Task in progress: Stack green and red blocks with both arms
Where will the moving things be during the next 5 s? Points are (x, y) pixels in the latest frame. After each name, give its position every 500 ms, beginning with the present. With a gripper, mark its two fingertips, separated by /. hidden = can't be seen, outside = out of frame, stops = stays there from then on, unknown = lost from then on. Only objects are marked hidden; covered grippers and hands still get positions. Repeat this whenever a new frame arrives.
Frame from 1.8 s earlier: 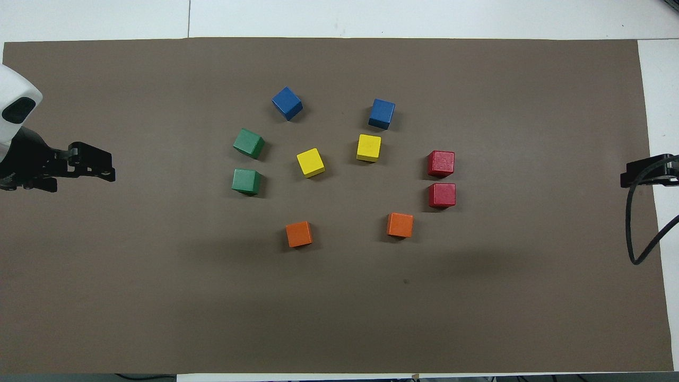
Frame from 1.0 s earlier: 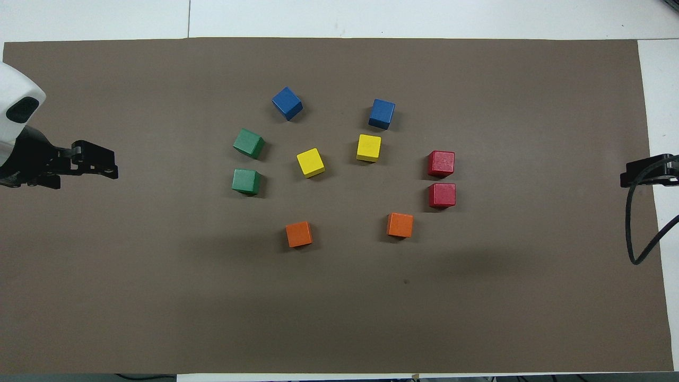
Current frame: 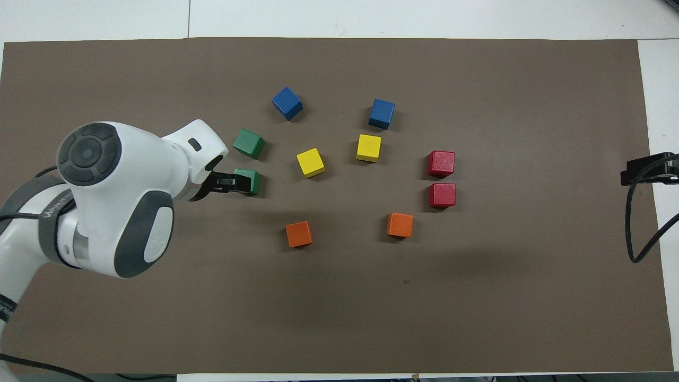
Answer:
green block: (246, 181) (246, 181) (246, 181) (246, 181) (246, 181) (246, 181) (250, 181) (253, 181) (241, 173) (141, 170) (102, 178)
red block: (442, 195) (442, 195) (442, 195) (442, 195) (442, 195) (442, 195) (442, 195) (442, 195) (442, 195) (445, 196) (493, 182)
robot's left gripper: (241, 184)/(199, 182) (263, 186)/(224, 183) (271, 185)/(235, 181) (269, 181)/(233, 177) (270, 180)/(233, 176) (272, 185)/(236, 180) (270, 186)/(242, 182) (267, 186)/(246, 183) (252, 178)/(231, 176) (160, 169)/(137, 169) (102, 184)/(80, 186)
robot's right gripper: outside/(627, 178) (666, 177)/(609, 174) (553, 177)/(504, 171) (497, 185)/(453, 174) (469, 192)/(428, 182) (465, 193)/(426, 184) (464, 197)/(426, 188) (461, 196)/(424, 190) (460, 201)/(424, 195) (452, 205)/(431, 201) (495, 193)/(470, 191)

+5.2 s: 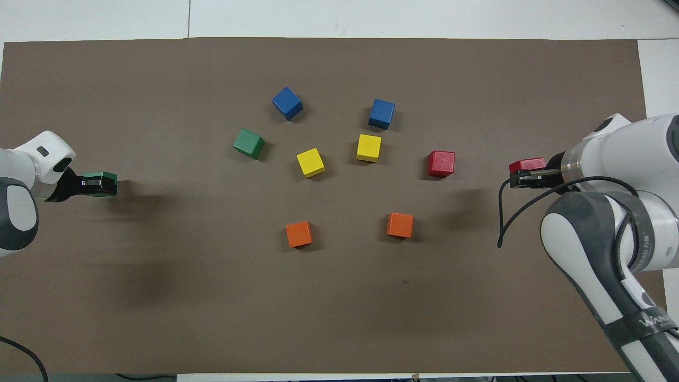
green block: (248, 143) (248, 143) (248, 143) (248, 143) (248, 143) (248, 143) (248, 143) (248, 143) (253, 146) (251, 145) (172, 138)
red block: (527, 172) (549, 174) (553, 177) (548, 178) (544, 179) (543, 179) (543, 179) hidden hidden hidden (543, 179)
robot's left gripper: (111, 187)/(90, 189) (116, 185)/(96, 187) (104, 180)/(70, 177) (159, 145)/(119, 136) (252, 147)/(216, 137) (261, 150)/(227, 138) (267, 150)/(234, 137) (268, 149)/(235, 137) (266, 151)/(239, 140) (260, 149)/(242, 141) (184, 141)/(160, 136)
robot's right gripper: (538, 183)/(513, 183) (561, 183)/(538, 184) (565, 186)/(542, 186) (558, 186)/(535, 186) (554, 186)/(532, 186) (564, 186)/(527, 186) (565, 180)/(521, 180) (489, 169)/(445, 167) (476, 156)/(435, 153) (463, 158)/(425, 154) (462, 168)/(425, 164)

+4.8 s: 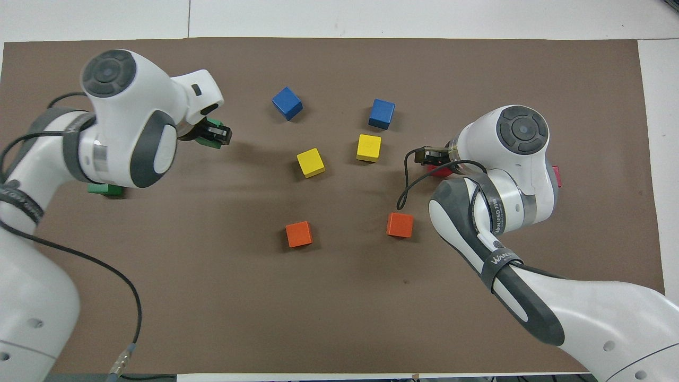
green block: (210, 133) (99, 150) (65, 158) (74, 165) (83, 169) (86, 171) stops
red block: (441, 162) (441, 162) (445, 162) (517, 159) (567, 171) (575, 179) (568, 177) (560, 174) stops
robot's left gripper: (223, 138)/(202, 132) (112, 156)/(88, 151) (78, 163)/(54, 161) (91, 170)/(69, 169) (101, 173)/(79, 172) (101, 175)/(80, 174) (103, 175)/(81, 174) (115, 185)/(81, 180) (114, 184)/(77, 178) (78, 161)/(35, 155) (41, 161)/outside
robot's right gripper: (461, 165)/(424, 160) (462, 170)/(426, 166) (453, 171)/(432, 169) (520, 162)/(496, 161) (589, 182)/(564, 187) (587, 187)/(564, 191) (580, 183)/(557, 186) (572, 180)/(549, 182) (566, 181)/(544, 183) stops

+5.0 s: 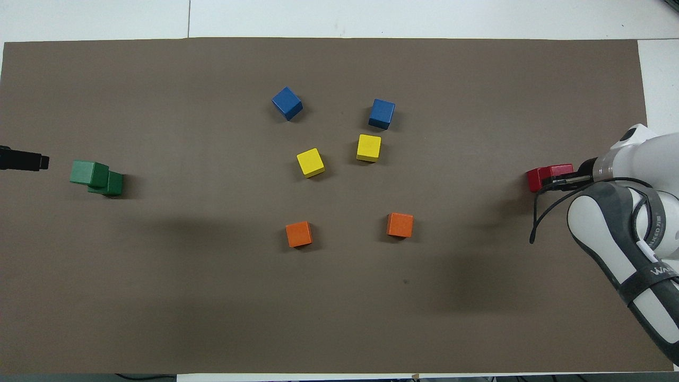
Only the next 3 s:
robot's left gripper: (41, 161)/outside (76, 174)/(23, 179) (81, 179)/(27, 182) (78, 178)/(22, 180) stops
robot's right gripper: (568, 183)/(545, 185) (567, 183)/(545, 185) (574, 182)/(541, 185) (578, 182)/(539, 185) (597, 175)/(553, 180) (656, 183)/(602, 188) (659, 174)/(604, 177)

